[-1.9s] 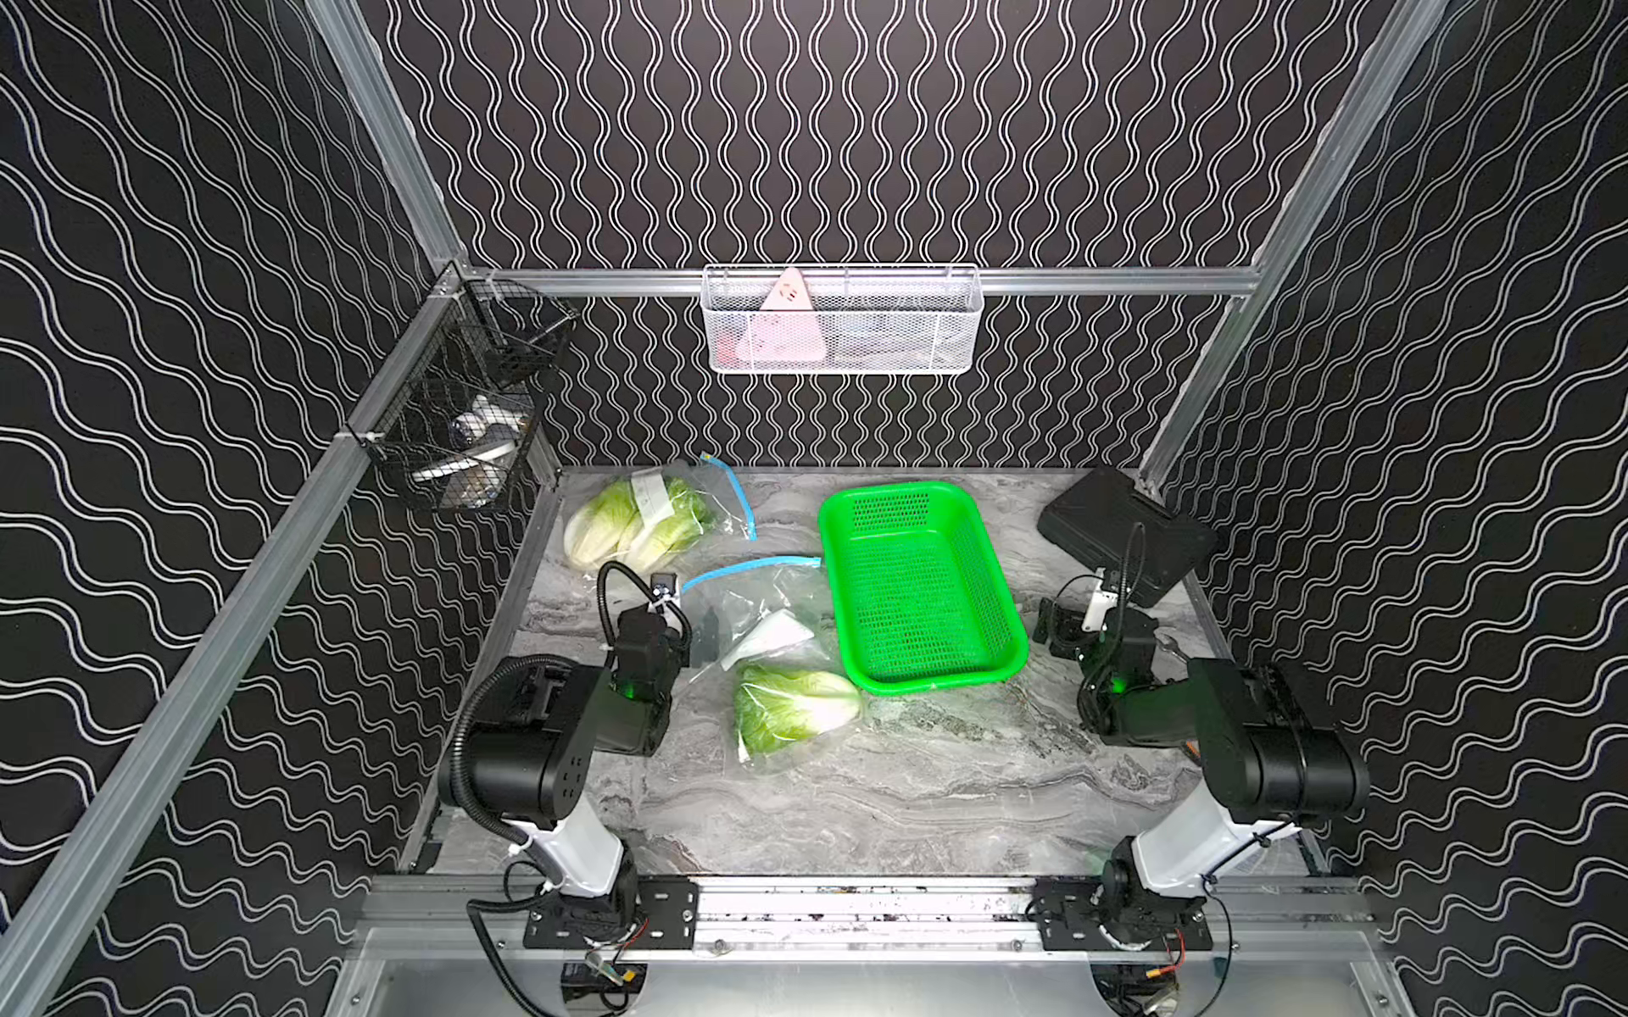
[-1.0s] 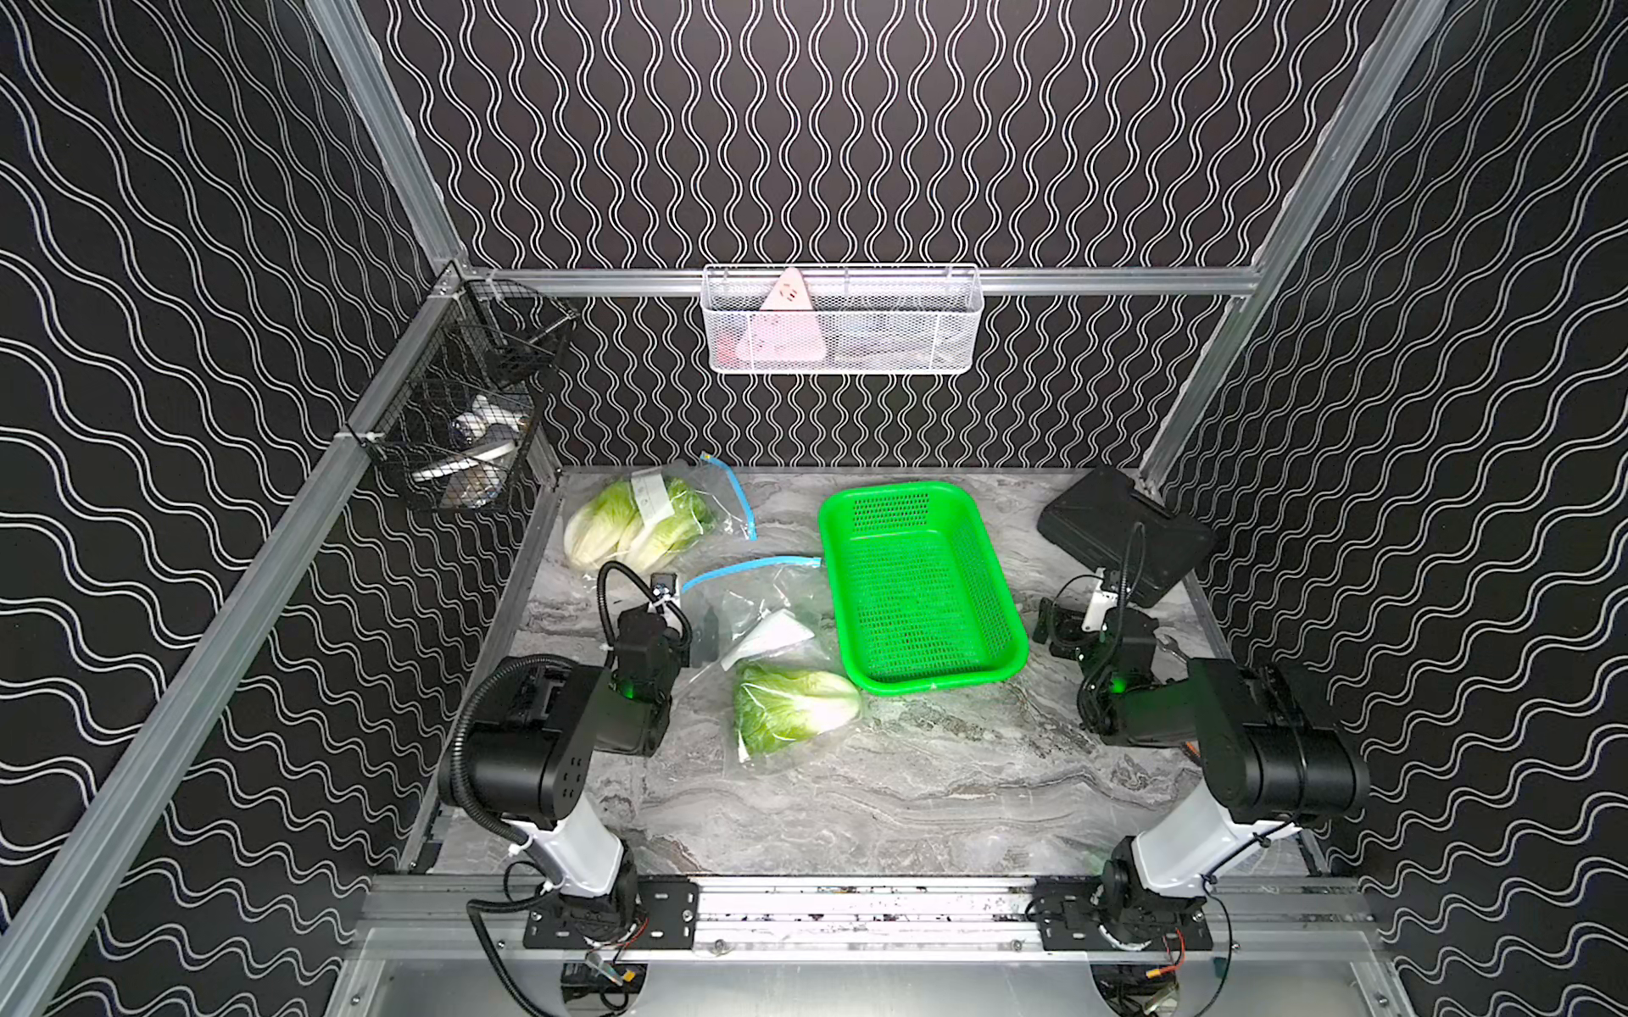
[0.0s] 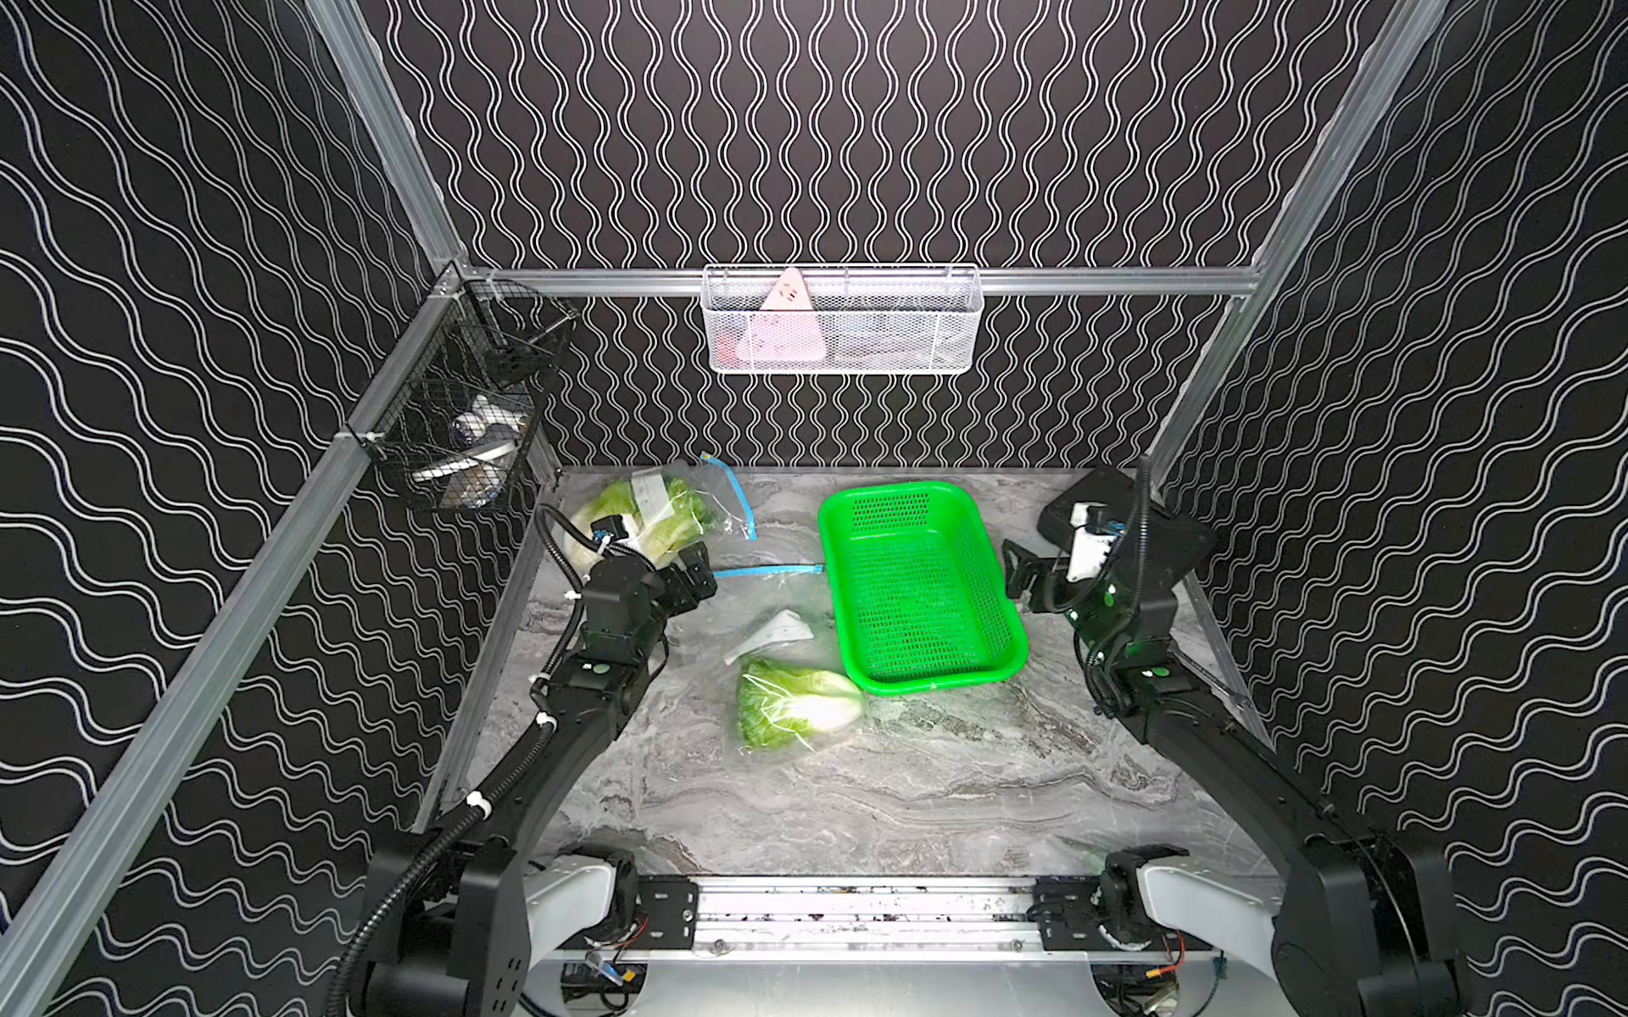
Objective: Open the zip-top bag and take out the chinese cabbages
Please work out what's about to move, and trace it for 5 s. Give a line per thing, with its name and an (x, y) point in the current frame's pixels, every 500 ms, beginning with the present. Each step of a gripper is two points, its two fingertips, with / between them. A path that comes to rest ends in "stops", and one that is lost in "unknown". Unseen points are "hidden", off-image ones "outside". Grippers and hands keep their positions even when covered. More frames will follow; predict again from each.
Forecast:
clear zip-top bag with one chinese cabbage: (778, 651) (778, 651) (776, 648) (763, 608) (773, 633) (774, 649) (777, 651) stops
robot's left gripper: (647, 565)/(703, 545) (660, 627)/(701, 597) (708, 597)/(709, 596) (710, 541)/(710, 541) (744, 580)/(744, 580) (751, 598)/(751, 598) (752, 600)/(752, 600) (751, 598)/(751, 598) (742, 586)/(761, 611) (759, 575)/(763, 583) (763, 589)/(763, 589)
robot's right gripper: (1007, 543)/(1067, 542) (934, 574)/(986, 553) (940, 568)/(992, 548) (901, 550)/(939, 516) (809, 590)/(824, 528) (766, 583)/(767, 540) (752, 577)/(751, 571) (752, 580)/(752, 577) (754, 578)/(753, 575) (761, 579)/(761, 576) (769, 583)/(768, 580)

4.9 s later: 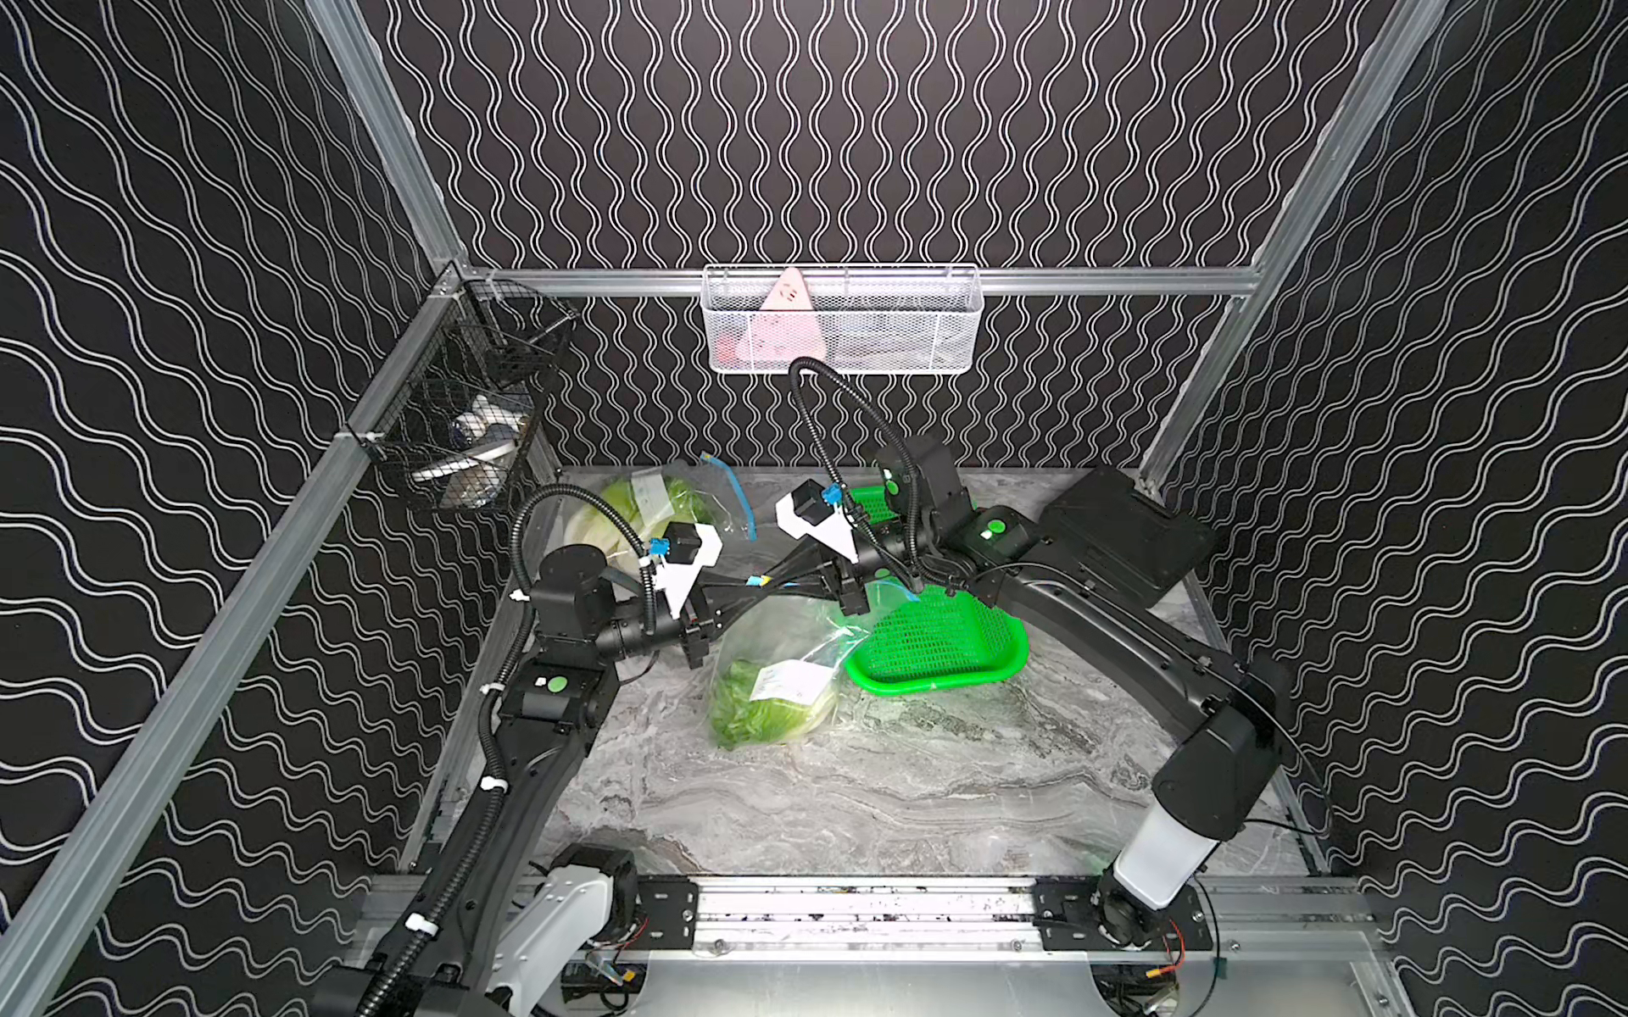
clear zip-top bag with one chinese cabbage: (789, 659) (786, 653) (790, 636) (793, 627) (794, 619) (793, 631) (791, 648) stops
robot's left gripper: (764, 591)/(764, 592) (759, 581)/(759, 581) (743, 564)/(743, 564) (724, 550)/(724, 550) (734, 557)/(734, 557) (742, 568)/(742, 568) (756, 595)/(756, 595) stops
robot's right gripper: (766, 586)/(766, 583) (794, 575)/(794, 573) (851, 564)/(852, 561) (904, 565)/(904, 563) (907, 559)/(908, 557) (888, 572)/(888, 569) (899, 584)/(908, 548) (883, 581)/(892, 549) (855, 618)/(859, 586) (852, 626)/(857, 592) (871, 580)/(878, 563)

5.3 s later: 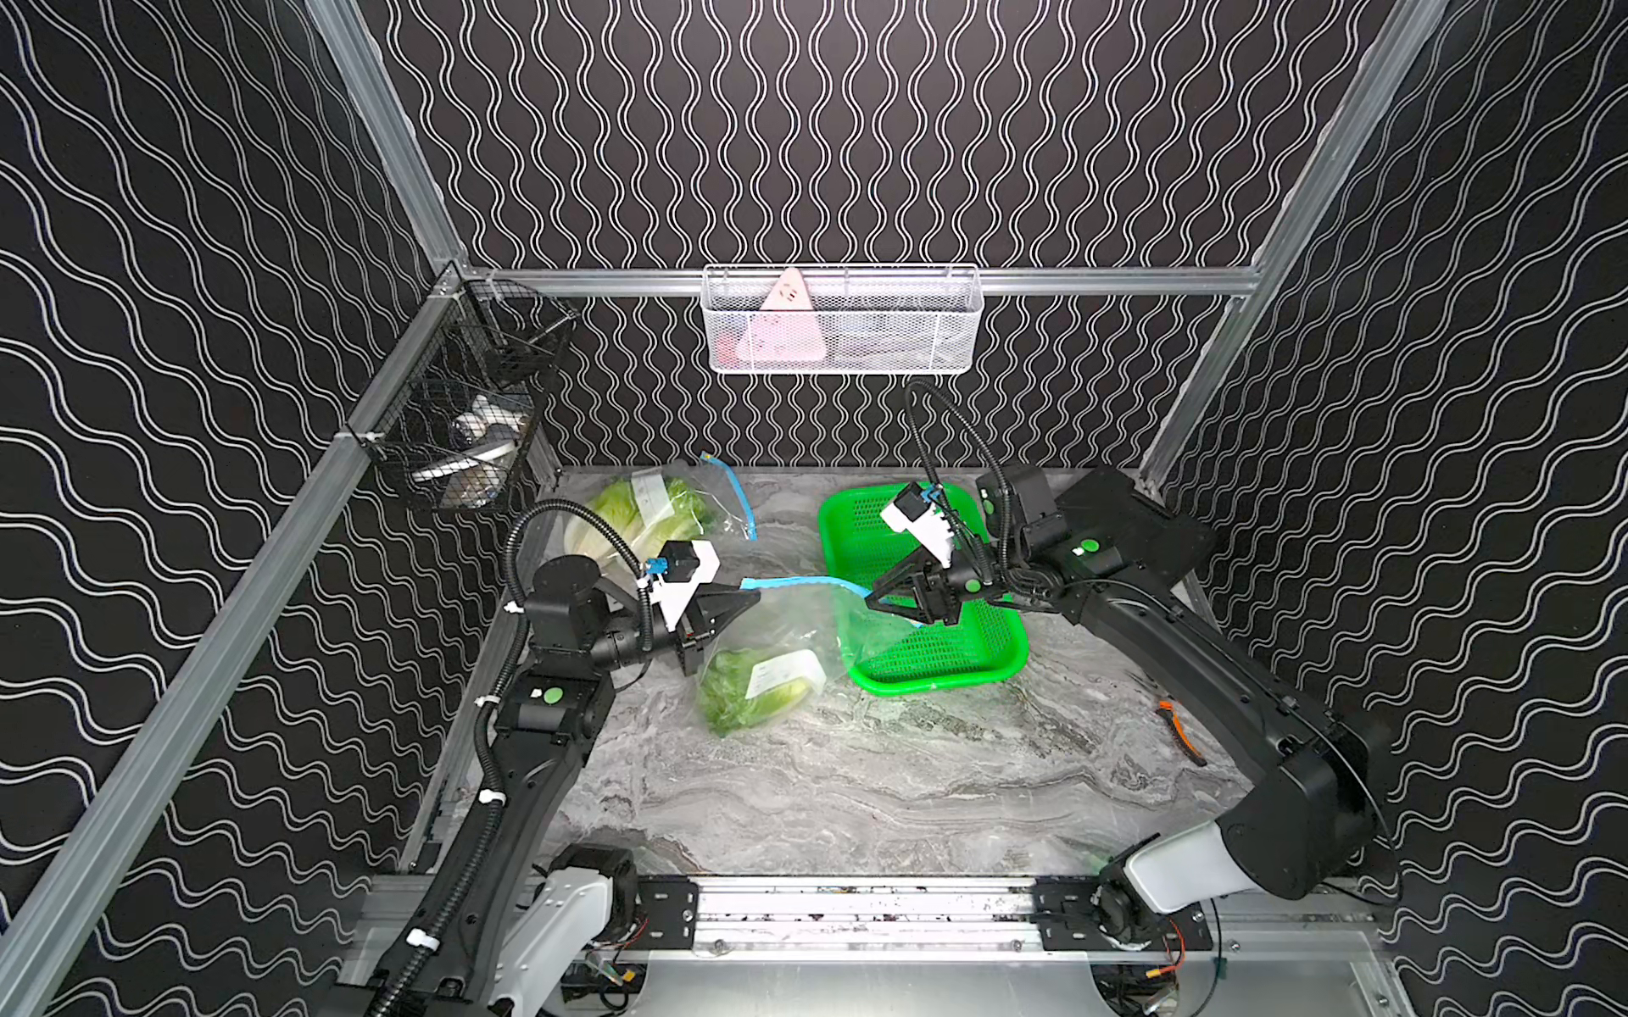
clear zip-top bag with one chinese cabbage: (789, 653) (789, 653) (781, 651) (786, 674) (787, 683) (788, 692) (785, 696) (769, 682) (784, 695) (796, 699) (805, 699)
robot's left gripper: (757, 597)/(757, 597) (757, 597)/(757, 597) (755, 590)/(757, 595) (726, 519)/(766, 564) (754, 552)/(804, 561) (713, 630)/(776, 629) (717, 685)/(771, 664) (730, 683)/(781, 659) (720, 647)/(773, 621) (732, 546)/(796, 552) (721, 615)/(784, 618)
robot's right gripper: (868, 601)/(874, 588) (863, 613)/(868, 600) (843, 644)/(846, 631) (860, 644)/(860, 643) (880, 642)/(881, 641) (884, 681)/(885, 680) (844, 717)/(846, 691) (783, 713)/(782, 671) (838, 736)/(838, 733) (864, 717)/(864, 715) (863, 754)/(867, 692)

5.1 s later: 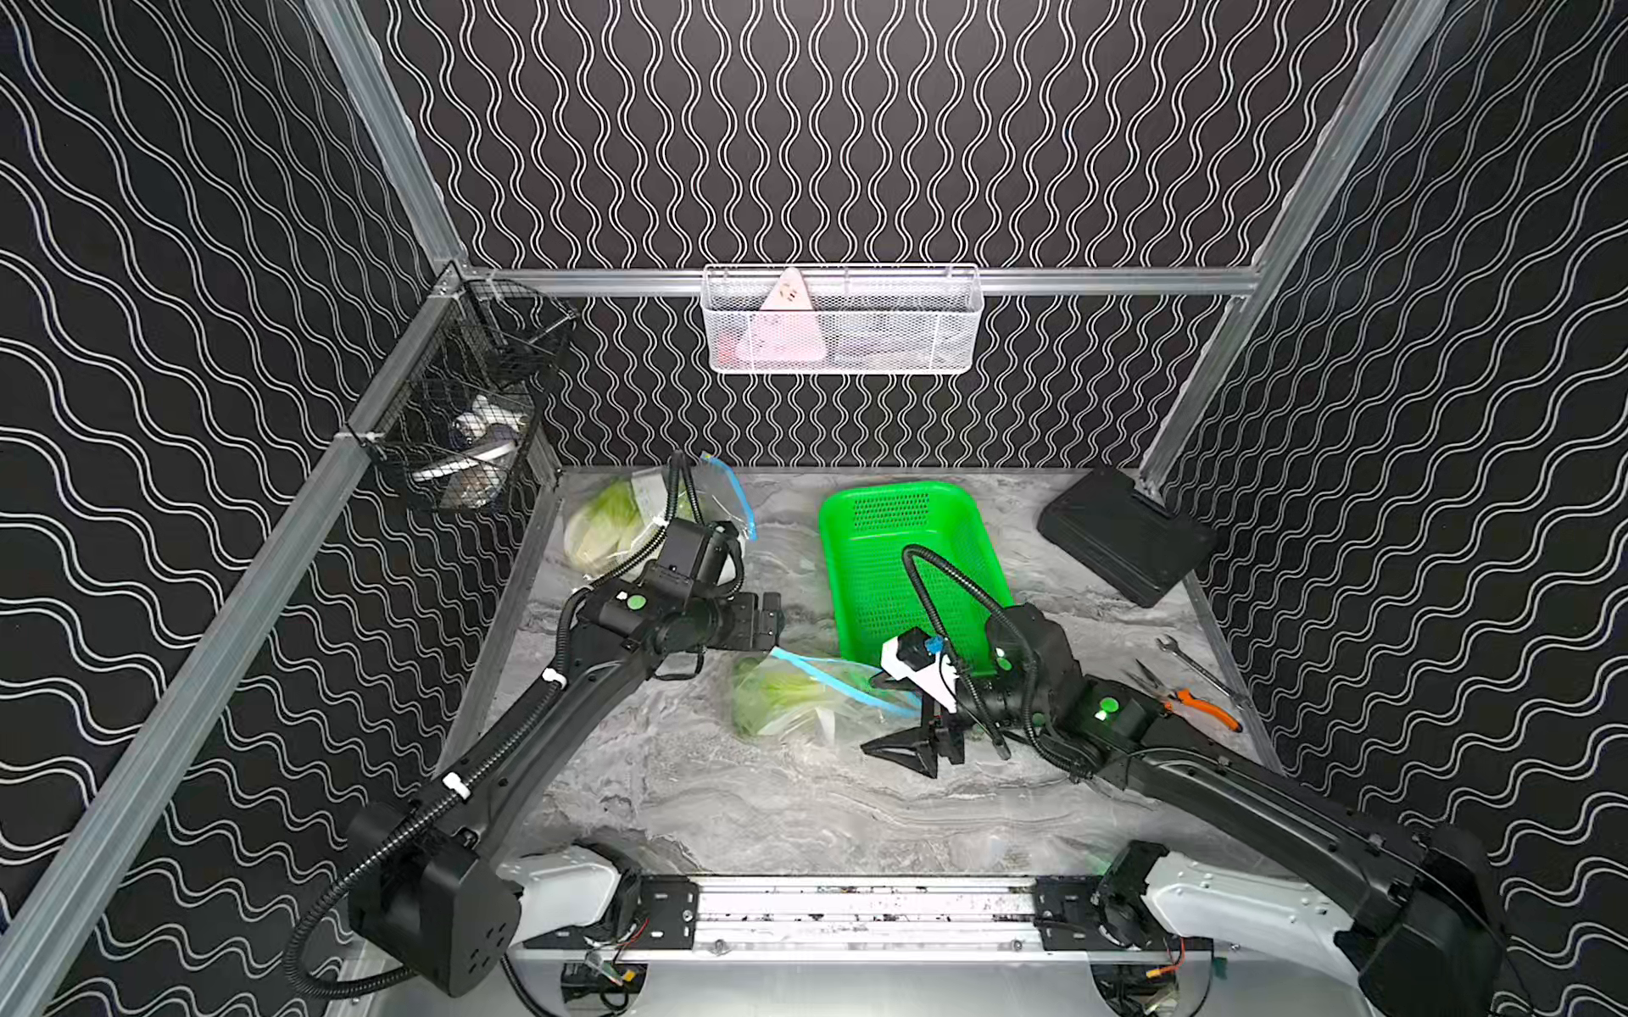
clear zip-top bag with one chinese cabbage: (806, 699) (806, 699) (806, 699) (806, 699) (805, 704) (795, 710) (774, 720) (765, 729) (762, 718) (758, 733) (755, 749)
robot's left gripper: (720, 618)/(783, 620) (720, 614)/(783, 616) (721, 619)/(783, 622) (719, 617)/(782, 619) (721, 653)/(777, 648) (763, 687)/(773, 685) (715, 684)/(715, 684) (700, 700)/(700, 700) (698, 708)/(698, 708) stops
robot's right gripper: (864, 746)/(872, 686) (868, 684)/(885, 657) (880, 689)/(887, 688) (866, 696)/(879, 695) (863, 714)/(886, 713) (885, 700)/(911, 700) (815, 710)/(842, 697) (799, 746)/(823, 737) (779, 660)/(800, 653) (772, 745)/(797, 738) (741, 746)/(757, 739)

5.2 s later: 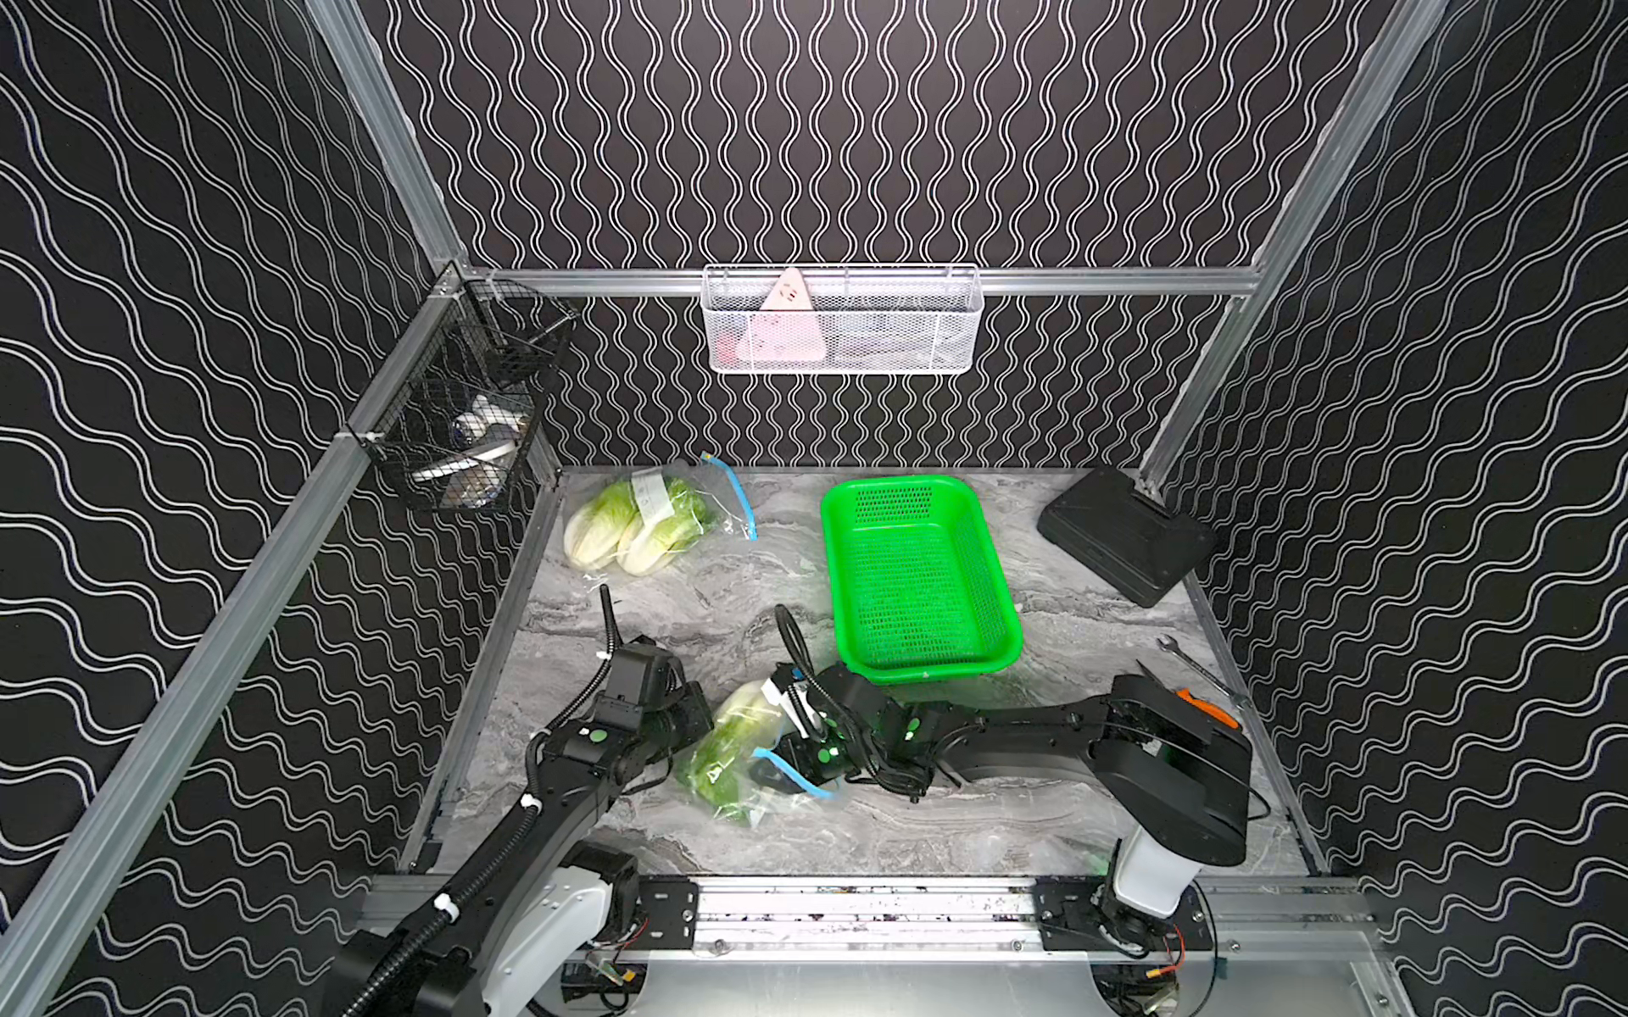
clear zip-top bag with one chinese cabbage: (753, 755) (751, 747) (756, 721) (763, 710) (770, 704) (776, 699) (779, 697) (781, 697) (781, 698) (796, 710) (820, 728)
robot's left gripper: (708, 710)/(708, 710) (708, 712)/(708, 712) (704, 719)/(706, 718) (678, 727)/(727, 694) (711, 765)/(736, 720) (726, 739)/(726, 739) (708, 729)/(708, 728) (703, 726)/(703, 725) stops
robot's right gripper: (752, 775)/(766, 769) (750, 769)/(780, 764) (743, 718)/(744, 718) (785, 707)/(786, 707) (790, 709)/(790, 708) (778, 708)/(778, 708) (831, 697)/(832, 697) (873, 695)/(903, 697) (845, 686)/(872, 700) (895, 713)/(896, 713) (930, 714)/(945, 718)

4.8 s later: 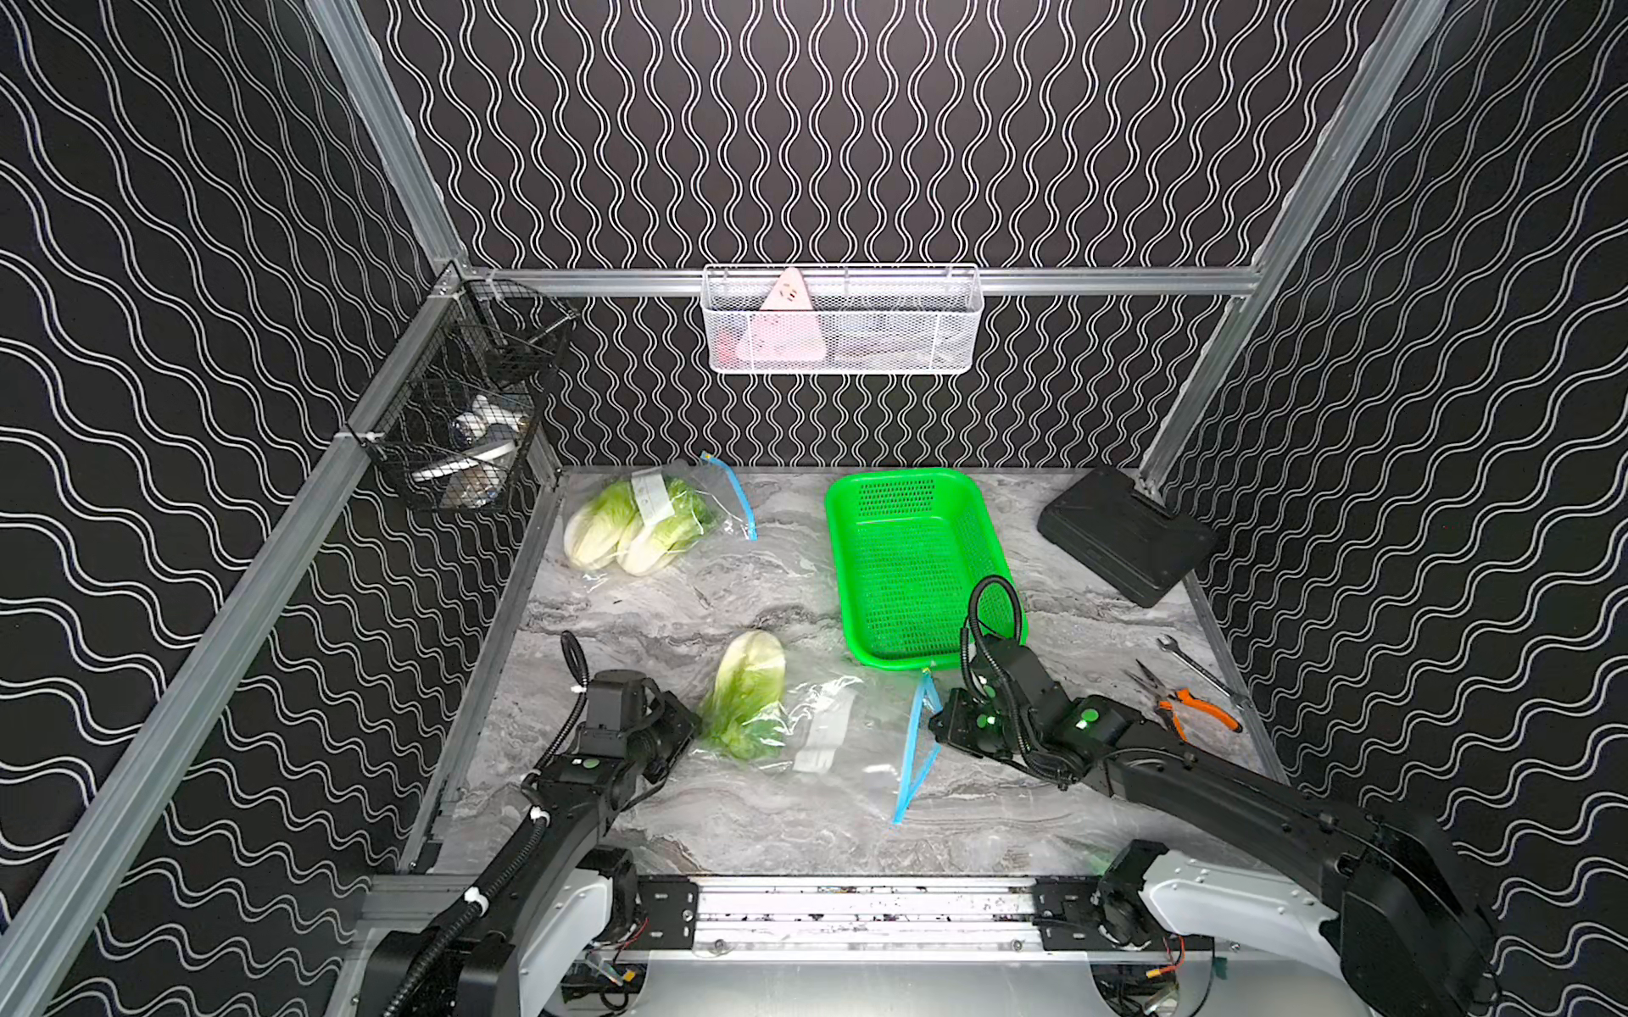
clear zip-top bag with one chinese cabbage: (819, 727) (822, 730) (822, 730) (798, 716) (777, 704) (768, 698) (765, 695) (767, 691) (760, 687) (748, 686) (735, 686)
robot's right gripper: (932, 723)/(933, 724) (932, 708)/(953, 714) (917, 723)/(921, 724) (840, 716)/(850, 719) (791, 721)/(806, 723) (753, 728)/(775, 728) (796, 717)/(797, 717) (804, 696)/(810, 697) (759, 701)/(767, 701) (751, 693)/(770, 693) (730, 705)/(742, 703)

